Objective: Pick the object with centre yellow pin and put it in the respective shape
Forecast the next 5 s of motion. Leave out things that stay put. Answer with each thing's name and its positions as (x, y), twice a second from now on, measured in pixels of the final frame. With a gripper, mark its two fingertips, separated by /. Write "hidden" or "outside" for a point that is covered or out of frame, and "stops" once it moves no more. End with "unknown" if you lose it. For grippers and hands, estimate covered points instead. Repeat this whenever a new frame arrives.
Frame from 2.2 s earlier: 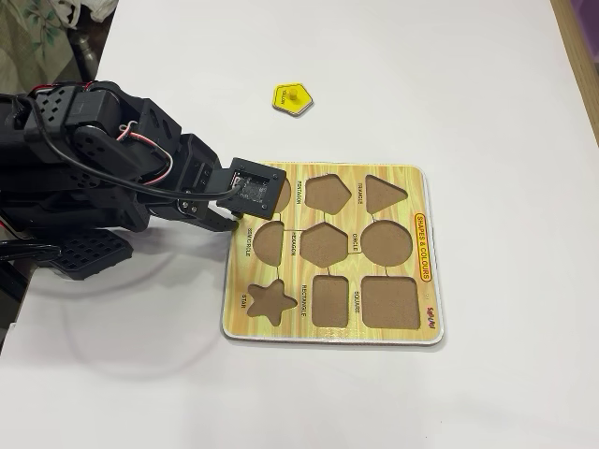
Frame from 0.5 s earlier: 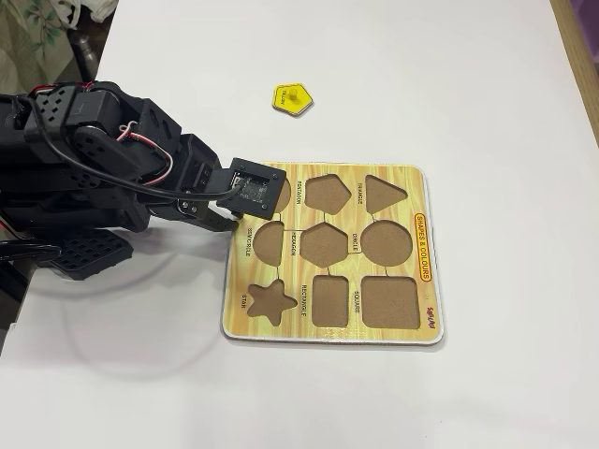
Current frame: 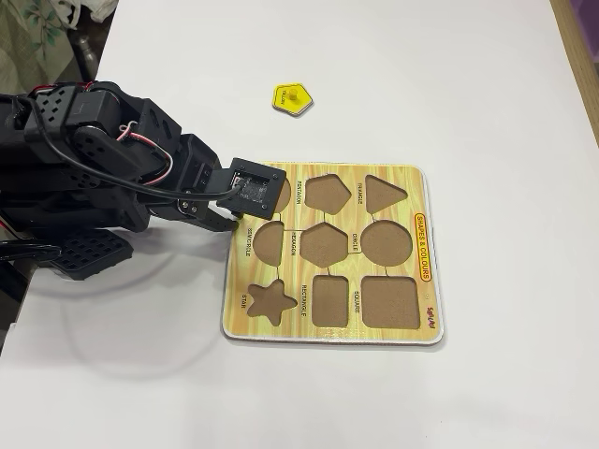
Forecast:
gripper: (243, 220)/(240, 226) (243, 220)/(240, 226) (243, 220)/(240, 226) (243, 220)/(240, 226) (243, 219)/(241, 225) (249, 196)/(247, 203) (324, 145)/(323, 151) (305, 113)/(303, 119) (288, 95)/(288, 100) (286, 79)/(285, 84) (300, 77)/(300, 82)

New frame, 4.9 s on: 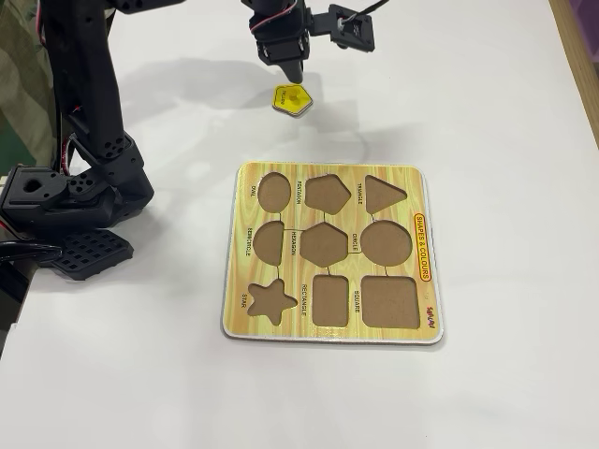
gripper: (300, 76)/(300, 82) (295, 92)/(295, 100) (296, 91)/(295, 102) (292, 88)/(291, 99) (301, 86)/(300, 98) (296, 97)/(295, 108) (296, 97)/(295, 109) (295, 100)/(295, 111) (295, 101)/(294, 112) (291, 106)/(290, 117) (290, 107)/(290, 111)

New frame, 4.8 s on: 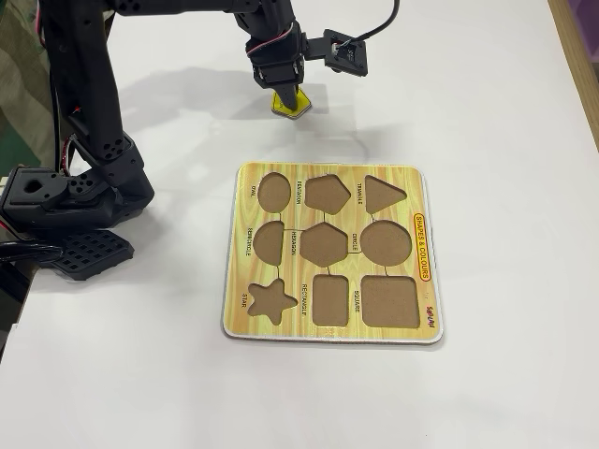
yellow pentagon puzzle piece: (291, 102) (290, 103) (292, 108) (315, 137) (324, 165) (324, 177) (324, 185) (322, 192) stops
gripper: (291, 106)/(290, 117) (288, 109)/(288, 113) (295, 111)/(295, 115) (319, 132)/(319, 137) (327, 164)/(326, 169) (329, 170)/(327, 175) (326, 180)/(325, 185) (327, 186)/(326, 191) (320, 191)/(319, 196) (322, 187)/(321, 192) (322, 186)/(321, 191)

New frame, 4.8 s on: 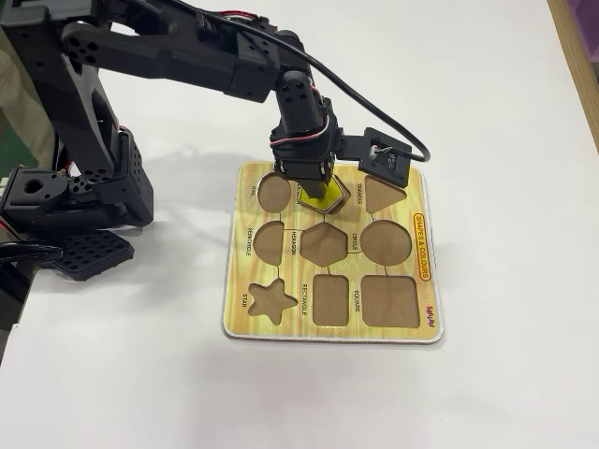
gripper: (322, 186)/(321, 191) (322, 186)/(321, 191) (331, 185)/(330, 190) (330, 186)/(329, 191) (329, 186)/(329, 190) (329, 186)/(329, 190) (330, 185)/(329, 190) (329, 185)/(329, 190) (329, 185)/(329, 190) (322, 182)/(324, 205) (313, 163)/(315, 187)

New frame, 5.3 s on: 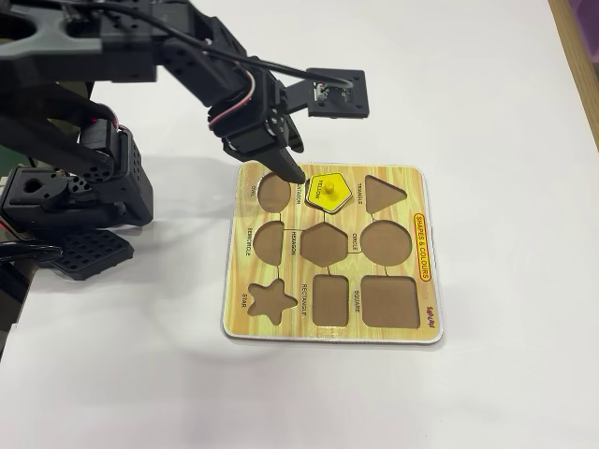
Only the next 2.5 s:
gripper: (306, 152)/(307, 177) (295, 143)/(295, 170) (285, 177)/(283, 204) (262, 208)/(258, 234) (239, 217)/(234, 241) (239, 217)/(234, 241)

